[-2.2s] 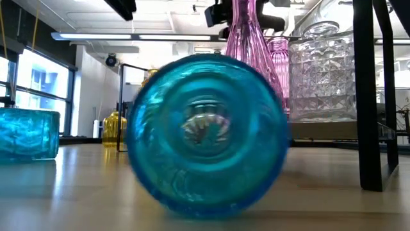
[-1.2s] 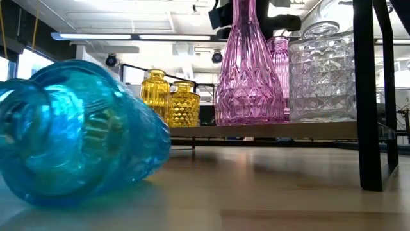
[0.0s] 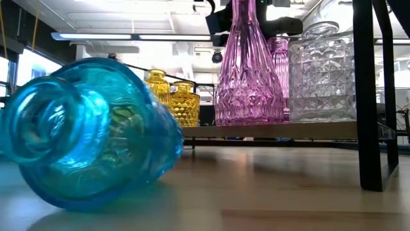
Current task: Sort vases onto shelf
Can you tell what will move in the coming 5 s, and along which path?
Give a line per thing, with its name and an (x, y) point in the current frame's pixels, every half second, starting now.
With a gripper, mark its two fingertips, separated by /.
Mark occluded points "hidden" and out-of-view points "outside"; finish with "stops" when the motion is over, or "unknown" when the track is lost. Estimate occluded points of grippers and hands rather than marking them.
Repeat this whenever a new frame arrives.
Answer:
blue floral embossed glass vase: (94, 133) (87, 133) (80, 133) (73, 132) stops
robot's right gripper: (253, 85)/(248, 85) (245, 75)/(239, 75) (242, 73)/(237, 73) (238, 67)/(234, 67) (227, 61)/(224, 61) (214, 66)/(214, 66) (211, 80)/(211, 80) (209, 91)/(209, 91) (211, 97)/(211, 97) (214, 96)/(214, 96) (216, 95)/(216, 95)

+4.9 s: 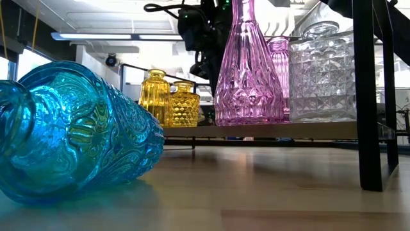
robot's left gripper: outside outside outside outside outside outside outside outside outside outside (134, 1)/outside
robot's right gripper: (216, 95)/(216, 95) (212, 105)/(212, 105) (216, 106)/(216, 106) (220, 105)/(220, 105) (225, 105)/(225, 105) (234, 105)/(234, 105) (243, 103)/(243, 103) (243, 103)/(243, 103) (243, 103)/(243, 103) (221, 74)/(221, 74) (231, 15)/(231, 15)

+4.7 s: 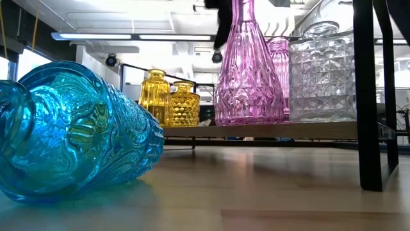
robot's left gripper: outside (164, 9)/(165, 3) (205, 40)/(205, 36) (217, 81)/(218, 79) (222, 85)/(221, 85) (227, 86)/(224, 87) (230, 108)/(230, 108) (247, 109)/(247, 109) (245, 110)/(245, 110) (253, 114)/(253, 114) (259, 110)/(259, 110)
robot's right gripper: (215, 49)/(215, 49) outside outside outside outside outside outside outside stops

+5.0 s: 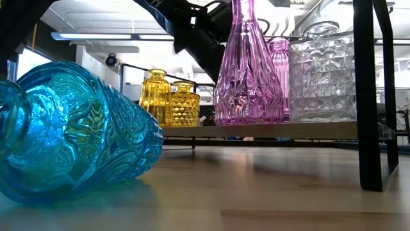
blue floral embossed glass vase: (72, 132) (72, 132) (72, 132) (72, 132) (72, 132) (72, 132) (72, 132) (74, 132) (75, 132) (86, 133) (108, 134)
robot's left gripper: (259, 110)/(259, 110) (266, 105)/(266, 105) (265, 106)/(265, 106) (256, 114)/(256, 114) (264, 107)/(264, 107) (269, 103)/(269, 103) (270, 102)/(270, 102) (266, 105)/(266, 105) (253, 83)/(253, 83) (213, 17)/(213, 17) outside

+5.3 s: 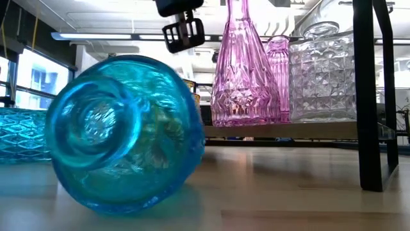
blue floral embossed glass vase: (126, 134) (92, 133) (100, 134) (108, 134) (111, 134) (110, 134) (110, 134) (111, 134) (114, 134) (113, 134) (117, 134)
pink tapered glass vase: (244, 68) (254, 64) (260, 67) (265, 69) (267, 70) stops
clear square glass vase: (324, 74) (330, 74) (334, 74) (338, 73) stops
robot's left gripper: outside (226, 9)/(226, 9) (237, 15)/(237, 15) (242, 30)/(242, 30) (245, 43)/(245, 43) (241, 55)/(241, 55) (237, 64)/(237, 64) (195, 55)/(195, 55) (102, 24)/(102, 24) outside outside

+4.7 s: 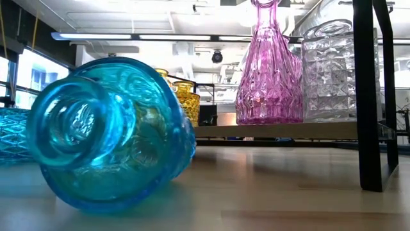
blue floral embossed glass vase: (112, 134) (120, 135) (105, 133) (115, 134) (120, 135) (120, 135) (122, 135) stops
blue diamond-patterned glass vase: (24, 135) (24, 135) (24, 135) (24, 135) (24, 135) (24, 133) (53, 75) (94, 26) (168, 16) (189, 18) (207, 20)
robot's left gripper: outside outside outside outside outside outside outside (49, 28)/(42, 12) (125, 21)/(122, 5) (158, 30)/(159, 18) (192, 28)/(198, 16)

